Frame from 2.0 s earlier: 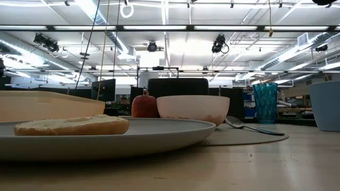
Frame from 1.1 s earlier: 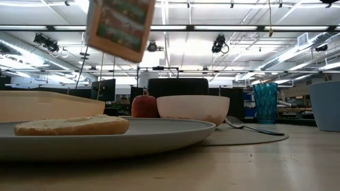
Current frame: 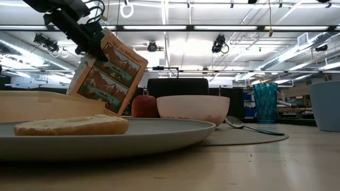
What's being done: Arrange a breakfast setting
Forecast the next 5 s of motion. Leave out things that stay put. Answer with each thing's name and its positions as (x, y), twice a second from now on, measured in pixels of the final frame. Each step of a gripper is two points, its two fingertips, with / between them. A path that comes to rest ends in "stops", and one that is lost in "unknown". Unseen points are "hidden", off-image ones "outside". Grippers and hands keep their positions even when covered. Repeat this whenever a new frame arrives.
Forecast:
orange cereal box: (106, 75) (103, 75) (100, 76) (97, 76) (91, 76) stops
light blue cup: (329, 106) (329, 106) (329, 106) (329, 106) (329, 106) (329, 106) (329, 106) (329, 106) (329, 106) (328, 105) (305, 92)
robot's left gripper: (107, 60)/(107, 60) (100, 61)/(103, 60) (91, 53)/(97, 53) (89, 51)/(95, 51) (87, 42)/(95, 39) (100, 10)/(105, 2) outside outside outside outside outside
robot's right gripper: outside outside outside outside outside outside (266, 22)/(277, 35) (299, 69)/(322, 70) (304, 95)/(331, 94) (315, 97)/(322, 96) (292, 80)/(293, 80)

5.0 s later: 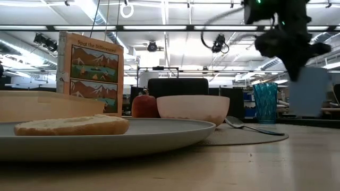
light blue cup: (309, 92) (258, 95) (226, 99) (223, 105) stops
robot's left gripper: outside outside outside outside outside outside outside outside outside (144, 7)/(144, 5) outside
robot's right gripper: (297, 82)/(298, 82) (244, 77)/(244, 77) (226, 95)/(226, 95) (224, 99)/(223, 99) (225, 65)/(225, 67) (216, 26)/(217, 28) outside outside (256, 20)/(255, 21) (252, 26)/(252, 27) outside

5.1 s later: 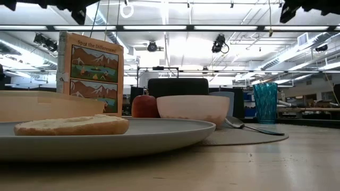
robot's left gripper: outside (93, 20)/(92, 19) (89, 36)/(88, 35) (87, 41)/(86, 40) (87, 41)/(86, 40) (87, 44)/(86, 43) (87, 44)/(86, 43) (88, 47)/(87, 46) (88, 49)/(86, 48) (90, 45)/(89, 44) (91, 39)/(90, 38)
robot's right gripper: outside outside (209, 24)/(209, 24) (188, 74)/(188, 74) (190, 96)/(190, 96) (186, 101)/(186, 101) (179, 95)/(179, 96) (182, 17)/(182, 18) outside (258, 19)/(257, 20) (273, 26)/(272, 27)

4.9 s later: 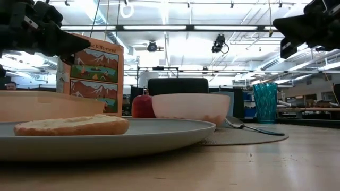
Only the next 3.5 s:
robot's right gripper: (273, 24)/(272, 26) (275, 39)/(274, 40) (276, 43)/(275, 44) stops

